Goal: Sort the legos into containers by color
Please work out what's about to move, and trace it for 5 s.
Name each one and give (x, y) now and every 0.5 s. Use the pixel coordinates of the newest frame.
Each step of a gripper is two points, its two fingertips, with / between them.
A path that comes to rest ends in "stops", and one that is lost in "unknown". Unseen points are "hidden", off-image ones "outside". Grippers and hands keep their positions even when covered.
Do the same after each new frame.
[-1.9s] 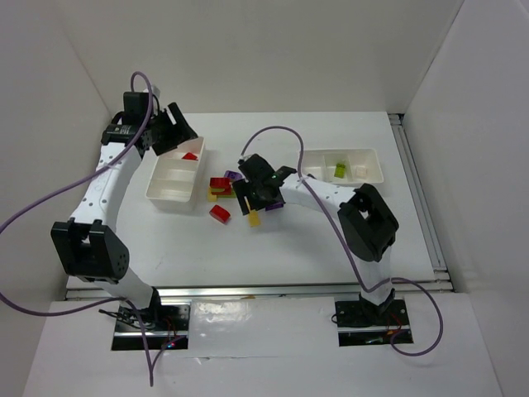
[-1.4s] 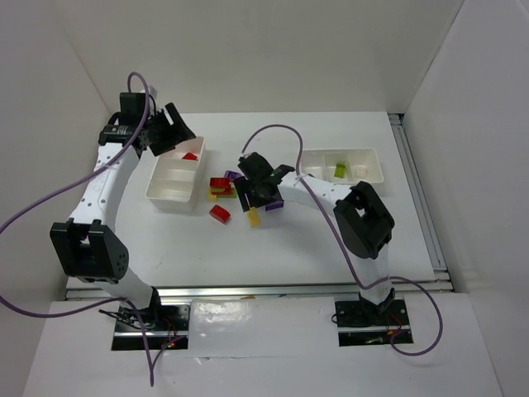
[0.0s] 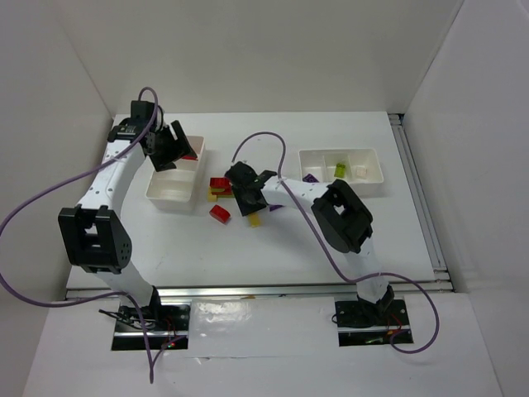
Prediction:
long yellow lego plate: (252, 213) (252, 199) (306, 144) (314, 166) stops
rounded red lego brick: (220, 213) (220, 213) (220, 213) (220, 213) (220, 213) (220, 213) (220, 213) (220, 213) (222, 191) (207, 157) (190, 149)
robot's left gripper: (176, 166)/(195, 155) (176, 164)/(195, 153) (182, 164)/(201, 155) (191, 166)/(211, 158) (194, 171)/(215, 163) (206, 192)/(229, 190) (211, 213)/(233, 205) (211, 220)/(229, 211) (222, 214)/(231, 210) (190, 143)/(199, 138) (181, 153)/(192, 146)
robot's right gripper: (248, 213)/(255, 210) (247, 194)/(256, 191) (306, 135)/(315, 137) (312, 162)/(321, 164) (307, 162)/(327, 166) (289, 160)/(308, 161) (286, 155)/(307, 157) (288, 155)/(310, 157) (290, 157)/(311, 159) (291, 157)/(313, 159) (296, 155)/(318, 158)

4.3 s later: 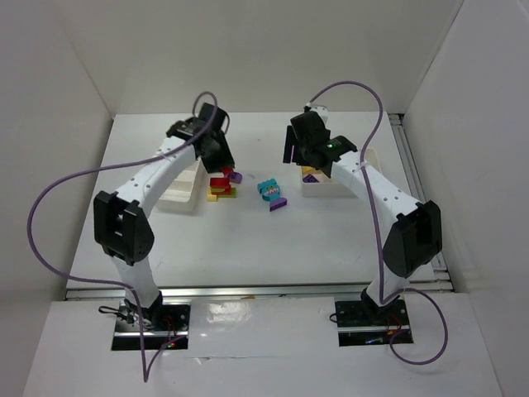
rounded red lego brick: (224, 169) (189, 146) (191, 152) stops
robot's left gripper: (222, 171)/(231, 167) (186, 149)/(194, 143) (180, 152)/(198, 140) (203, 136)/(226, 128) (201, 150)/(224, 142) (202, 150)/(224, 143) (202, 151)/(225, 143) (202, 151)/(225, 144) (202, 152)/(225, 145) (203, 152)/(226, 146) (207, 156)/(229, 150)
robot's right gripper: (290, 156)/(312, 158) (294, 156)/(316, 159) (294, 157)/(316, 160) (268, 193)/(290, 189) (266, 208)/(286, 202) (271, 200)/(288, 196) (263, 191)/(284, 188) (249, 182)/(268, 180) (255, 201)/(270, 197) (266, 193)/(288, 192) (259, 181)/(282, 180)

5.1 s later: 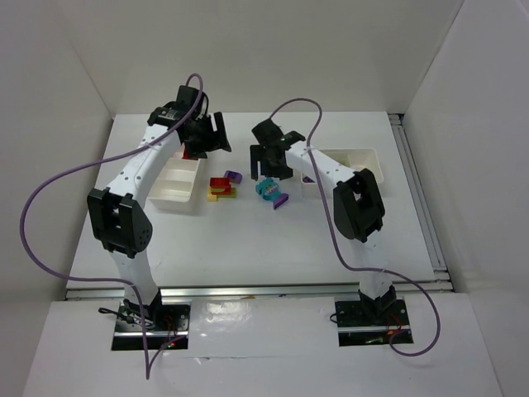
long yellow lego plate: hidden (313, 166) (313, 166) (313, 166) (313, 166) (313, 166) hidden (310, 180) stops
teal lego figure with purple base: (271, 193) (264, 201) stops
dark purple studded lego brick: (310, 179) (310, 179) (310, 179) hidden hidden (310, 180) (314, 194) stops
lime green lego brick: (341, 169) (341, 169) hidden hidden (341, 169) (340, 171) (336, 177) hidden (335, 179) hidden hidden
robot's left gripper: (207, 156)/(229, 150) (205, 154)/(227, 148) (212, 157)/(233, 151) (230, 181)/(251, 180) (229, 180)/(250, 179) (225, 177)/(245, 175) stops
robot's right gripper: (258, 179)/(281, 179) (249, 193)/(268, 191) (267, 166)/(282, 165) (270, 206)/(290, 205) (265, 205)/(282, 204) (290, 160)/(312, 164) (296, 195)/(317, 196) (313, 186)/(329, 190) (303, 186)/(315, 191) (306, 181)/(317, 189) (308, 178)/(315, 183)

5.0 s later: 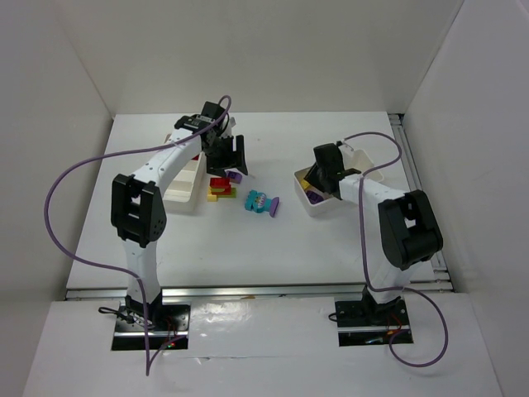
long yellow lego plate: (309, 179) (308, 176) (308, 177) (308, 175) (308, 172) (304, 158) (233, 149) (185, 163) (176, 182) (174, 198) (174, 198)
robot's left gripper: (226, 176)/(246, 173) (227, 174)/(247, 171) (227, 173)/(247, 170) (224, 174)/(243, 172) (223, 173)/(243, 172) (217, 170)/(237, 169) (151, 147)/(171, 133) (131, 160)/(148, 143) (128, 159)/(145, 142) (138, 158)/(155, 142) (187, 161)/(208, 154)
robot's right gripper: (309, 177)/(315, 182) (314, 175)/(314, 175) (306, 174)/(315, 180) (304, 177)/(313, 183) (308, 176)/(311, 178) (310, 157)/(314, 158) (233, 151)/(236, 151) (184, 164)/(187, 163) (174, 183)/(183, 178) (195, 174)/(205, 169) (258, 191)/(274, 190)

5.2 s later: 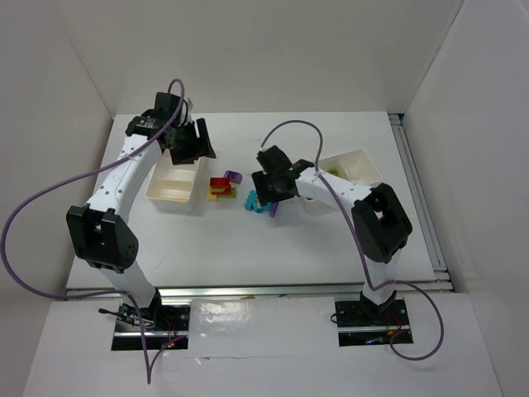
curved purple lego brick: (233, 177) (233, 177) (233, 177) hidden hidden hidden (308, 186) hidden hidden hidden hidden
robot's left gripper: (194, 161)/(214, 156) (193, 160)/(214, 154) (189, 160)/(209, 154) (188, 161)/(208, 154) (191, 161)/(211, 155) (197, 164)/(218, 158) (197, 164)/(218, 158) (193, 163)/(215, 157) (172, 162)/(193, 152) (186, 168)/(207, 158) (215, 192)/(234, 177)
robot's right gripper: (262, 203)/(278, 199) (250, 188)/(264, 182) (233, 183)/(248, 175) (232, 174)/(239, 171) (265, 145)/(274, 143) (303, 172)/(312, 172) (302, 173)/(315, 173) (245, 193)/(265, 185) (216, 183)/(235, 172) (241, 189)/(261, 180) (266, 169)/(288, 163)

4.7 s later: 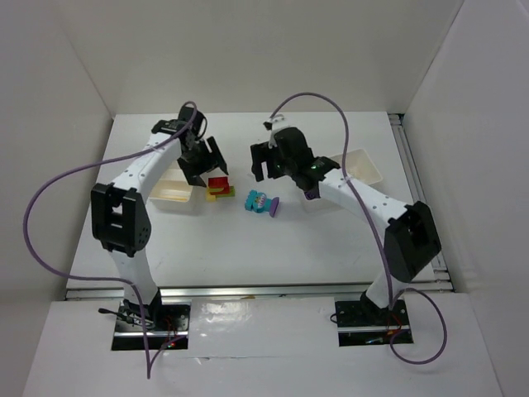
small red and lime lego stack: (217, 184) (217, 184) (218, 179) (222, 175) (223, 175) (231, 172) (242, 162) (246, 151) (246, 145) (243, 147) (235, 148)
red, lime and yellow lego stack: (220, 193) (220, 193) (219, 188) (223, 184) (224, 184) (234, 181) (252, 170) (260, 156) (262, 149) (262, 153) (264, 156)
robot's left gripper: (207, 185)/(227, 174) (213, 190)/(231, 174) (217, 187)/(225, 179) (217, 178)/(237, 165) (218, 178)/(228, 173) (225, 174)/(234, 171) (235, 157)/(241, 155) (244, 157)/(246, 154) (244, 151)/(244, 148) stops
robot's right gripper: (254, 169)/(276, 162) (269, 174)/(291, 168) (274, 174)/(296, 169) (273, 175)/(296, 170) (273, 175)/(296, 170) (271, 175)/(293, 170) (276, 160)/(291, 162) (271, 169)/(280, 173) (257, 164)/(261, 168) (255, 153)/(256, 157) (255, 155)/(255, 158)

